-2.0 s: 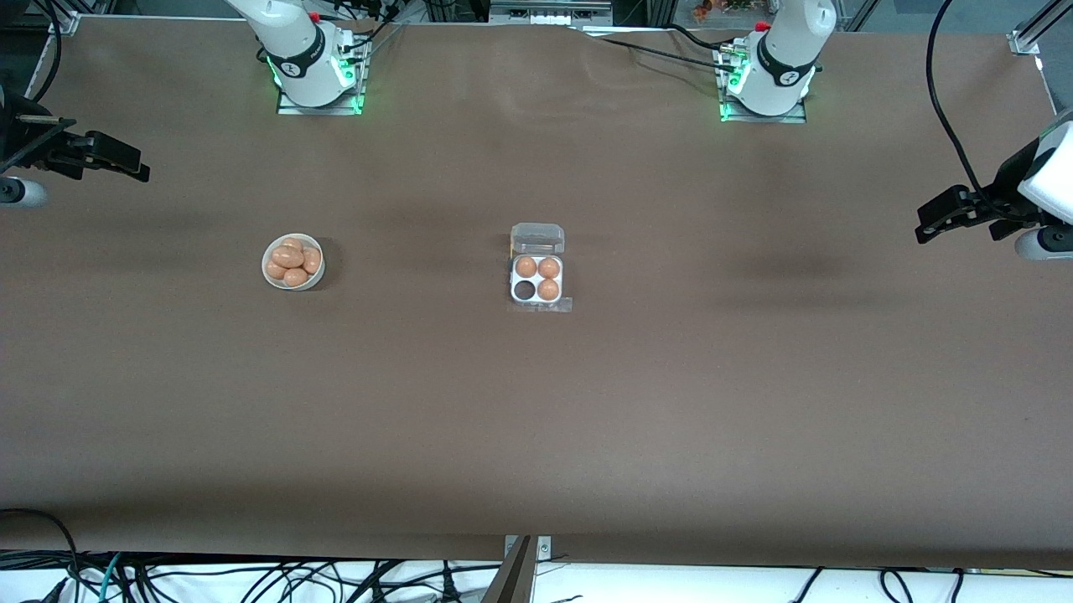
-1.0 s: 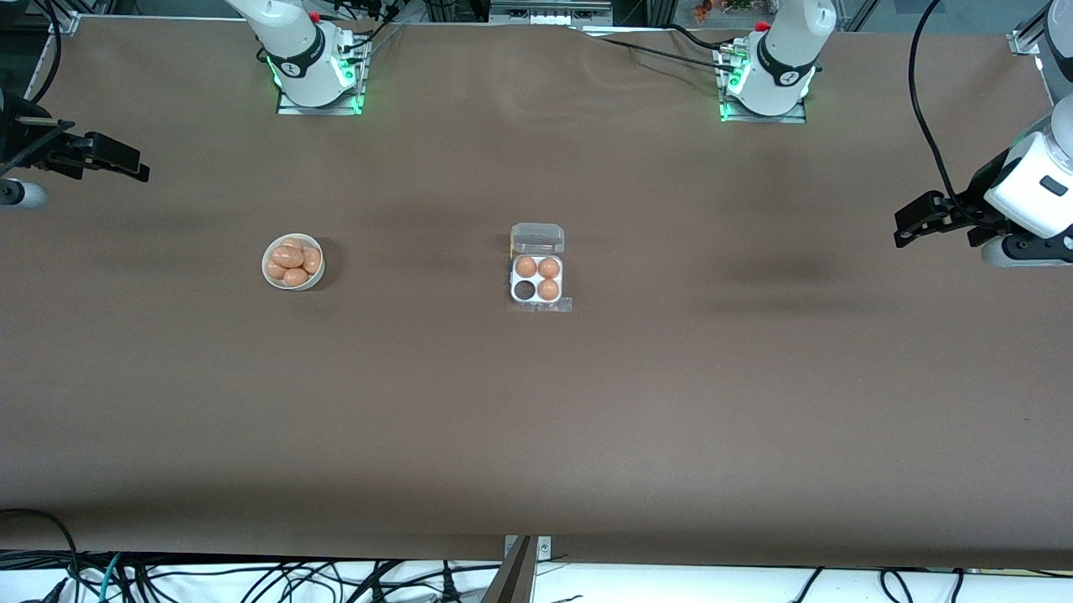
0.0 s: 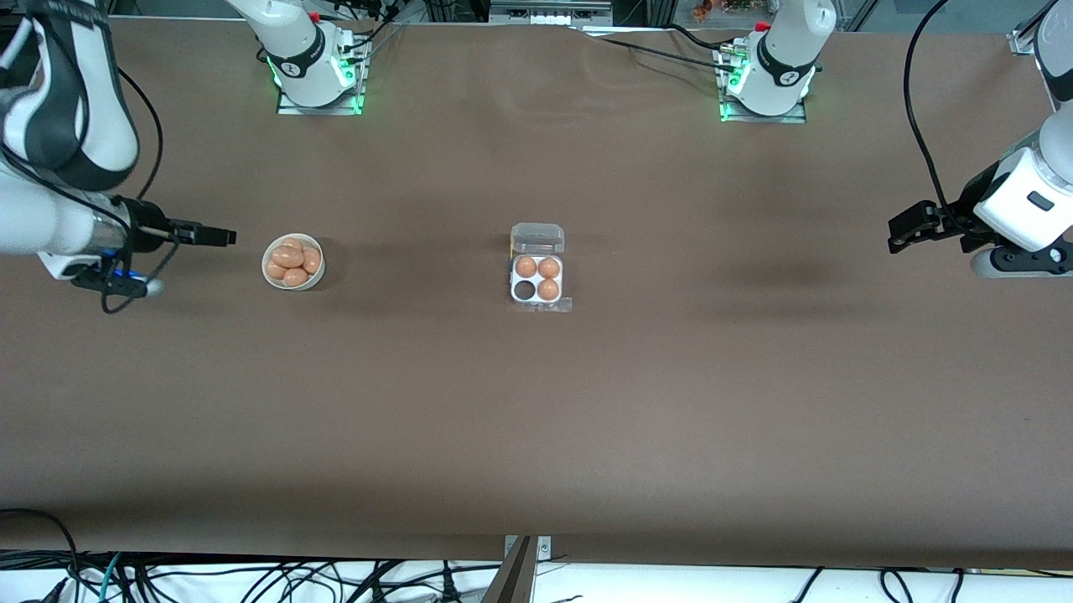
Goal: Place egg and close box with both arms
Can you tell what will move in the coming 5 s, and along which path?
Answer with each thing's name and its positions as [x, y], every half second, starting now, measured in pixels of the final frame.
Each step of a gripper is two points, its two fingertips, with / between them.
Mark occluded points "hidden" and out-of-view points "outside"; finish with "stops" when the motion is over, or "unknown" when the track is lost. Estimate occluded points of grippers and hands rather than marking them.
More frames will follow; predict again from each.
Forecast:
brown egg: [287, 256] [287, 256] [287, 256] [287, 256] [287, 256] [287, 256] [287, 256] [276, 252] [228, 241] [177, 225] [229, 238]
robot's right gripper: [187, 229]/[232, 238] [227, 249]/[265, 260] [250, 247]/[286, 259] [261, 249]/[295, 260] [267, 251]/[298, 261] [274, 251]/[298, 259] [279, 252]/[298, 258] [271, 251]/[291, 256] [218, 243]/[242, 247] [157, 212]/[187, 218] [219, 218]/[249, 227]

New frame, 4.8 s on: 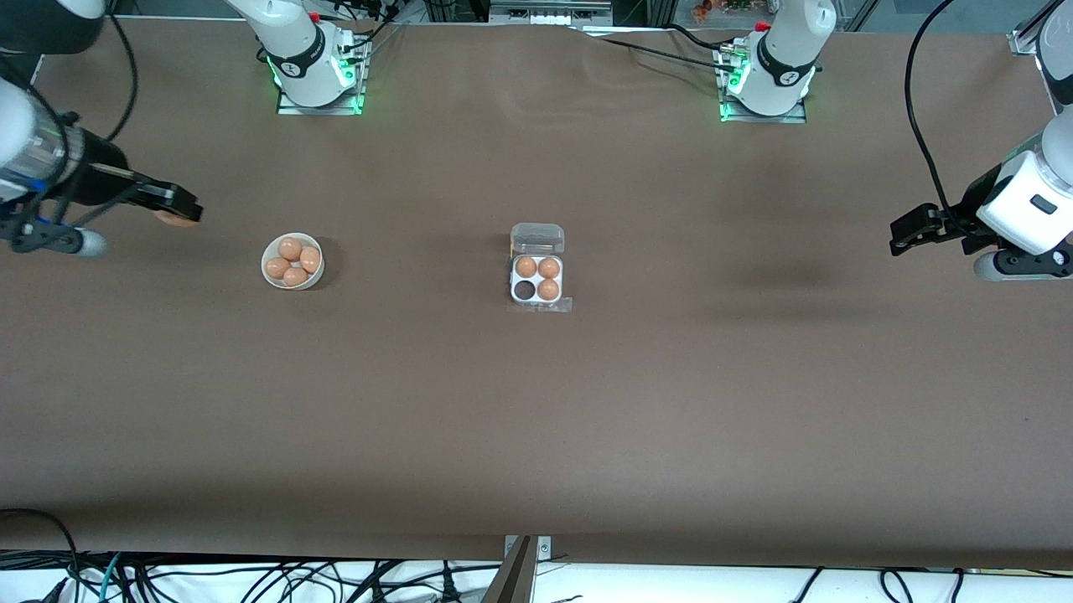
brown egg: [176, 216] [290, 263] [382, 271] hidden [508, 293] [516, 292] [525, 291] hidden hidden hidden [525, 288]
robot's left gripper: [895, 249]/[962, 247] [898, 249]/[965, 247] [893, 251]/[960, 249] [883, 253]/[950, 253] [875, 257]/[940, 256] [858, 258]/[923, 259] [855, 258]/[920, 259] [845, 259]/[909, 261] [796, 256]/[856, 262] [741, 257]/[796, 266] [653, 232]/[685, 236]
robot's right gripper: [167, 208]/[198, 215] [283, 244]/[312, 255] [366, 264]/[393, 274] [424, 275]/[450, 285] [472, 286]/[496, 295] [499, 281]/[523, 289] [514, 278]/[536, 286] [512, 278]/[534, 285] [508, 281]/[530, 289] [497, 277]/[539, 292] [434, 283]/[479, 304]

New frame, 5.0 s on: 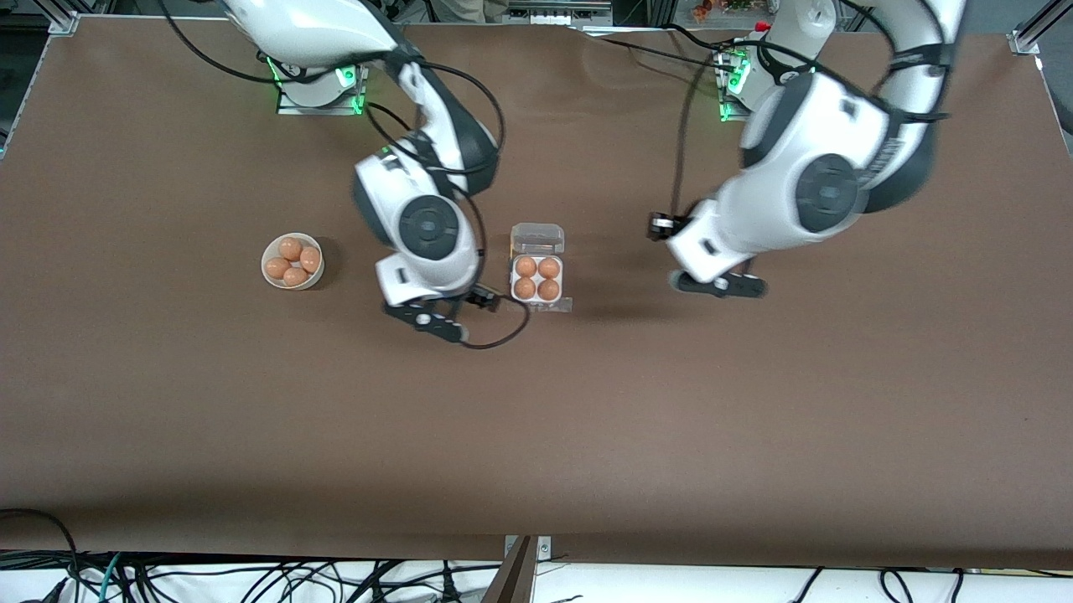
clear plastic egg box lid: [536, 240] [536, 240] [536, 240] hidden [536, 268] stops
robot's left gripper: [653, 232]/[685, 236] [576, 194]/[596, 192] [542, 199]/[547, 199] [536, 211]/[541, 210] [539, 242]/[547, 240] [579, 307]/[611, 296] [645, 349]/[697, 333] [730, 364]/[787, 350] [856, 327]/[921, 321] [934, 250]/[1003, 252] [946, 216]/[1024, 220]
robot's right gripper: [434, 283]/[479, 304] [329, 272]/[382, 293] [236, 273]/[293, 292] [158, 255]/[219, 268] [76, 226]/[134, 233] [74, 219]/[136, 224] [66, 214]/[127, 220] [60, 211]/[121, 217] stops

